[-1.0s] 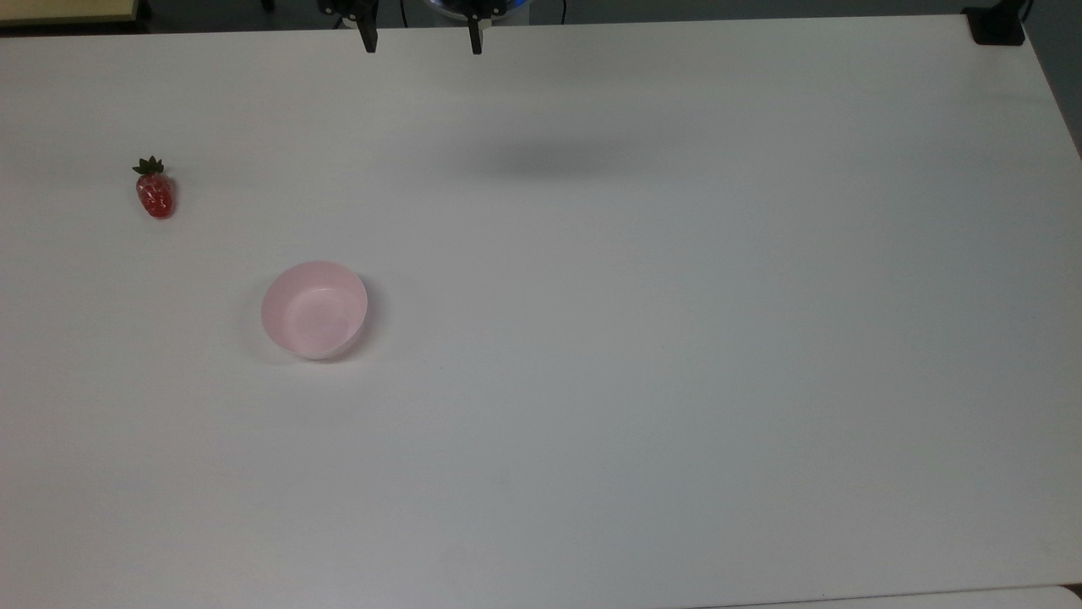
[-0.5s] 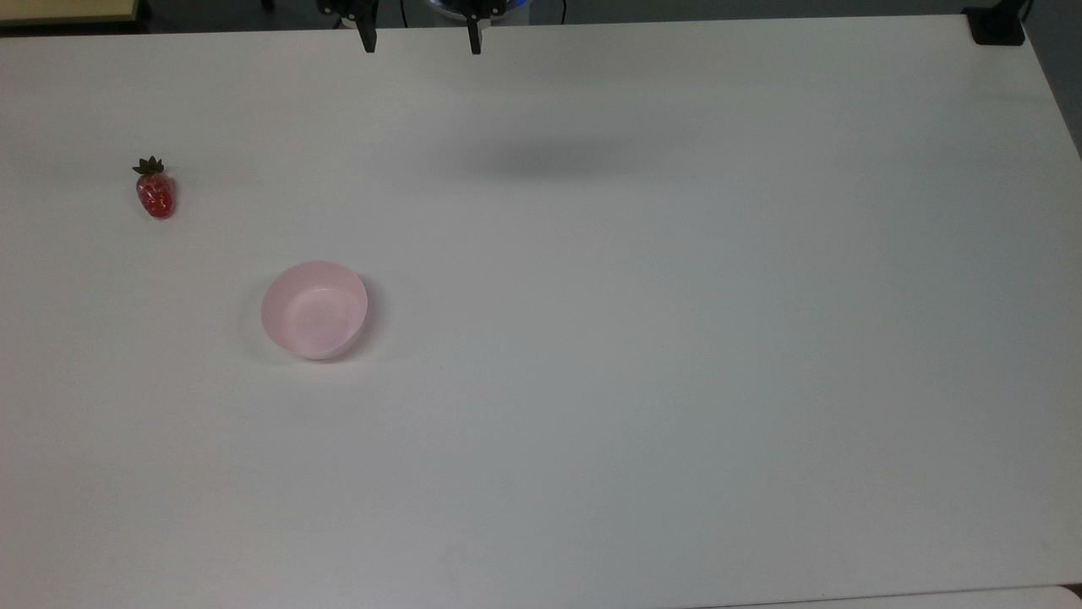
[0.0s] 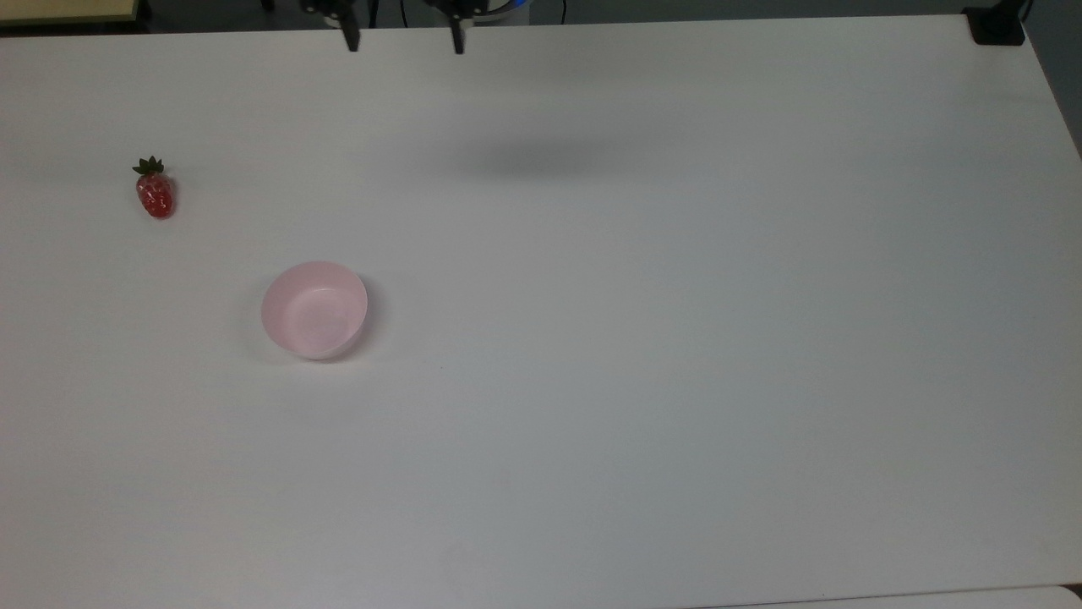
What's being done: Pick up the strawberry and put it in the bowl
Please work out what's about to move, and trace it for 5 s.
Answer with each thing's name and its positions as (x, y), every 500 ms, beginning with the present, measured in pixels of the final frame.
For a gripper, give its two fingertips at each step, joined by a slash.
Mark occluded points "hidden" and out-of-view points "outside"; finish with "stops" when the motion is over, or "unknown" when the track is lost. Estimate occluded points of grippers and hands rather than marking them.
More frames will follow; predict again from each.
gripper: (359, 46)/(454, 48) (215, 63)/(307, 52) (108, 154)/(190, 147) (114, 191)/(187, 185) (133, 213)/(195, 207) (149, 213)/(178, 211) (155, 202)/(180, 200) (130, 187)/(179, 182) (115, 161)/(186, 172) (144, 173)/(192, 198) (134, 171)/(180, 197)

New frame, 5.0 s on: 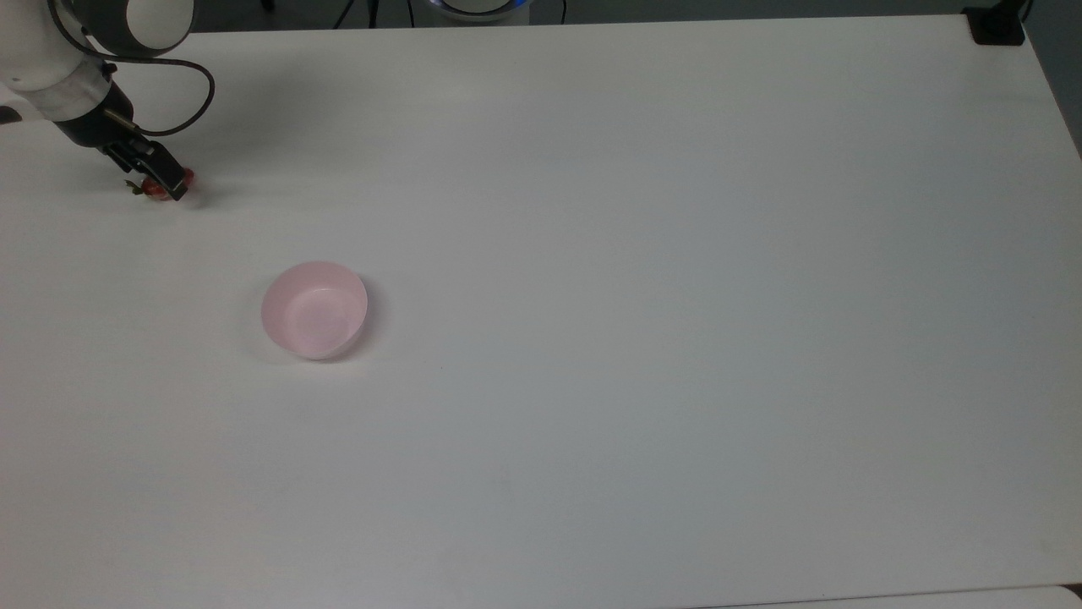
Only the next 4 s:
red strawberry: (162, 184) (162, 184) (165, 186) (171, 200) (241, 262) (299, 308) (320, 325) stops
gripper: (134, 171)/(180, 197) (145, 178)/(183, 200) (155, 186)/(177, 199) (154, 195)/(178, 207) (232, 264)/(260, 275) (294, 317)/(322, 329) (269, 305)/(331, 331) (273, 236)/(342, 259) (323, 148)/(403, 164)

